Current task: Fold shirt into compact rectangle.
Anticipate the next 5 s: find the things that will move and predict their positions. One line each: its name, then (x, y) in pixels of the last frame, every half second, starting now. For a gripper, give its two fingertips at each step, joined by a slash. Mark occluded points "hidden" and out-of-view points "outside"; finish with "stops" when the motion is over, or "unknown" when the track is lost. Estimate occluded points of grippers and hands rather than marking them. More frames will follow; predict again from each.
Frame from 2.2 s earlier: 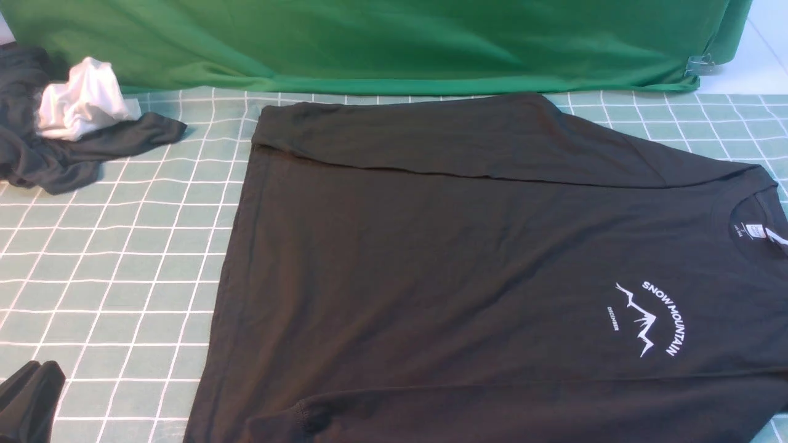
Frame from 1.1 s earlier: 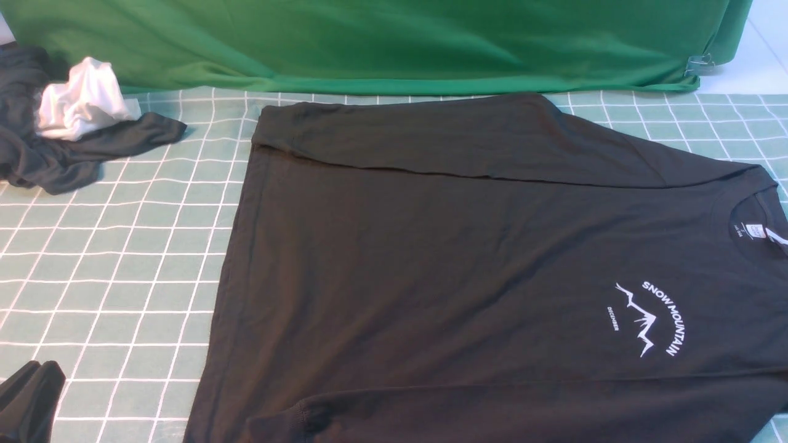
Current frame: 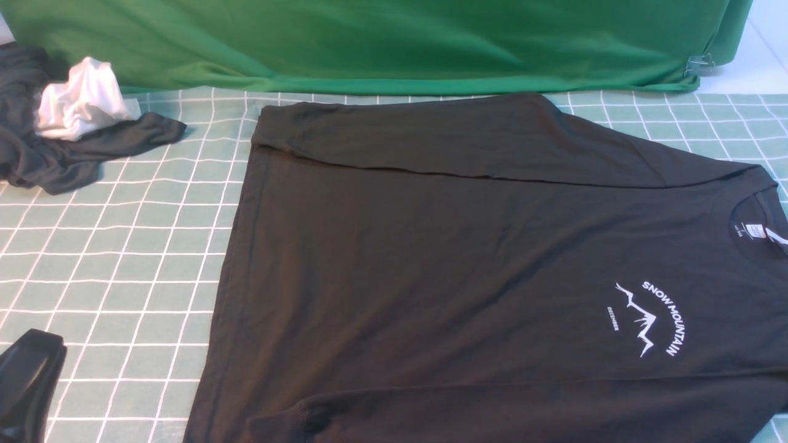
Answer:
robot's left gripper: (48, 345)/(47, 343) (5, 327)/(5, 324) outside (225, 413)/(229, 413) (264, 411)/(289, 414) (233, 414)/(284, 425) (249, 425)/(299, 431) (270, 431)/(288, 433) (280, 433)/(281, 433) (280, 426)/(286, 426) (273, 428)/(303, 426)

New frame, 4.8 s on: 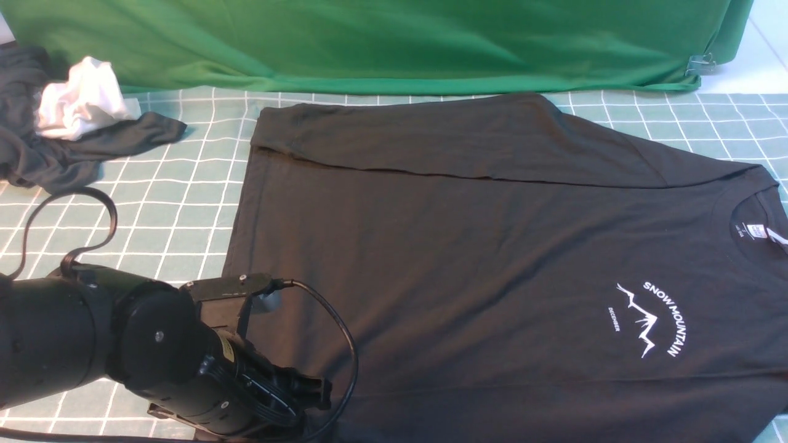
black long-sleeve shirt: (492, 285) (492, 285) (492, 285) (492, 285) (492, 285) (492, 285) (492, 285) (492, 284) (485, 274) (478, 263) (476, 261)
robot's left gripper: (269, 426)/(296, 425) (290, 423)/(292, 423) (287, 422)/(295, 421) (280, 410)/(310, 408) (276, 423)/(292, 424) (270, 436)/(304, 436) (281, 437)/(302, 438) (286, 414)/(287, 414) (269, 231)/(269, 231) (274, 231)/(274, 231) (278, 199)/(279, 199)

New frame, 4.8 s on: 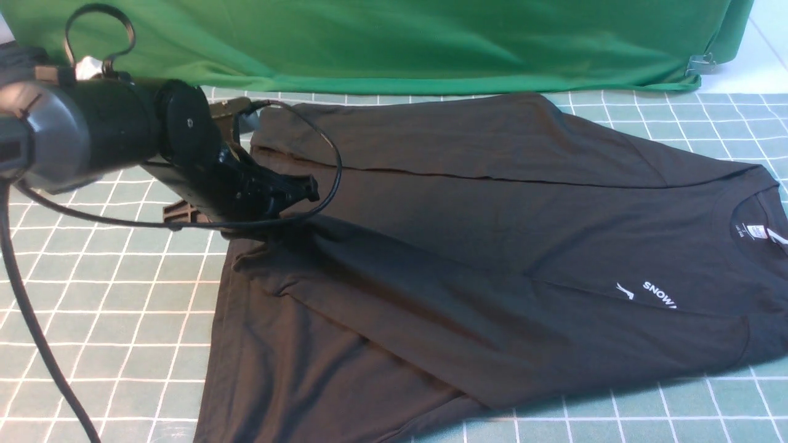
robot's left gripper: (273, 233)/(274, 232) (281, 169)/(281, 169) (265, 167)/(291, 161) (248, 142)/(280, 125) (285, 155)/(306, 138) (285, 152)/(304, 136) (296, 148)/(297, 147) (279, 53)/(280, 52) (275, 227)/(276, 227) (257, 221)/(260, 221) (226, 251)/(267, 247)

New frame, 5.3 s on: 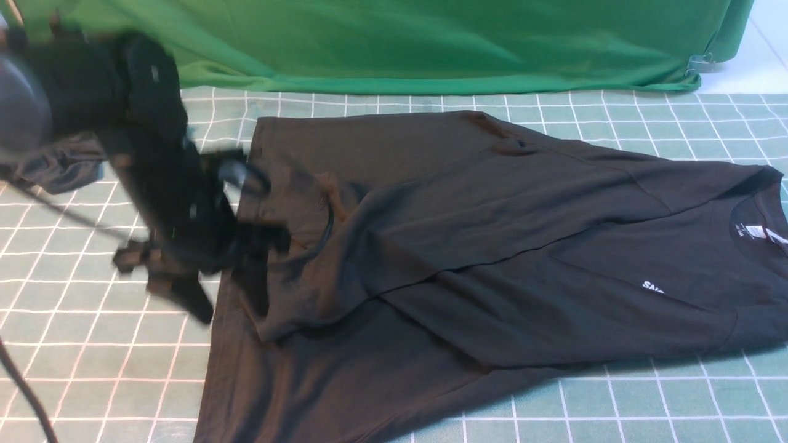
robot's left gripper: (216, 304)/(261, 300) (182, 386)/(220, 384) outside outside outside/(228, 441) outside (212, 436)/(214, 436) (181, 422)/(182, 421) (177, 420)/(179, 420) (179, 411)/(180, 410) (179, 411)/(180, 411)
robot's right gripper: outside outside outside outside outside outside (786, 272)/outside (633, 377)/(667, 328) (667, 372)/(688, 325) (680, 378)/(699, 335) (682, 356)/(684, 352)

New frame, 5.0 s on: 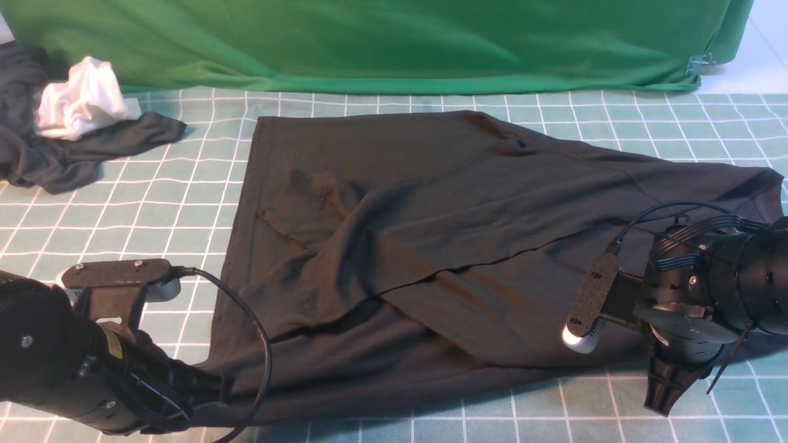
black long-sleeve shirt: (474, 262) (481, 278) (486, 302) (487, 288) (491, 253) (497, 227) (499, 212) (500, 204) stops
robot's left gripper: (179, 411)/(180, 411) (175, 418)/(177, 418) outside (198, 366)/(200, 366) (232, 204)/(233, 203) (243, 139)/(245, 139) (257, 128)/(258, 128) (264, 116)/(265, 115) (203, 87)/(234, 74) (226, 80)/(228, 79) (229, 113)/(230, 113)
robot's right gripper: (682, 356)/(684, 352) (716, 389)/(718, 385) outside (748, 394)/(751, 391) (743, 244)/(747, 242) (681, 185)/(684, 184) (638, 164)/(641, 163) (651, 163)/(664, 160) (692, 98)/(707, 92) (745, 175)/(747, 175) outside

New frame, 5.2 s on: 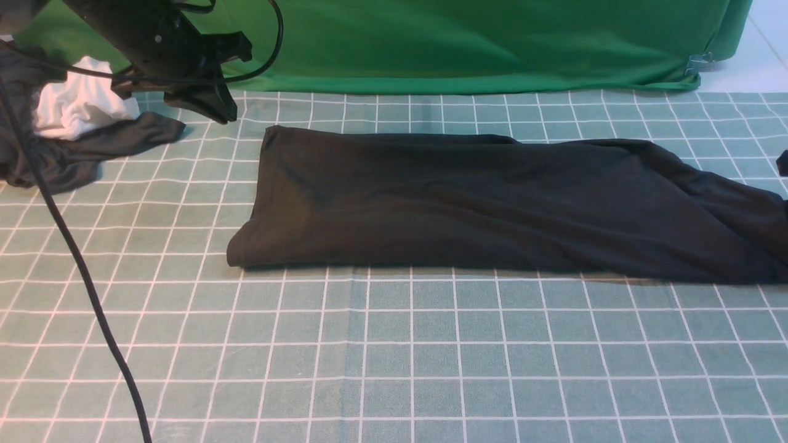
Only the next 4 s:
black long-sleeve shirt: (502, 207) (505, 207) (516, 208) (518, 208) (518, 208) (518, 208) (518, 208) (518, 208) (522, 215)
robot's left gripper: (229, 113)/(230, 113) (230, 113)/(230, 113) (230, 113)/(230, 113) (237, 111)/(238, 111) (237, 104)/(238, 104) (255, 170)/(257, 169) (236, 239)/(285, 233) (266, 260)/(304, 251) (282, 234)/(284, 234)

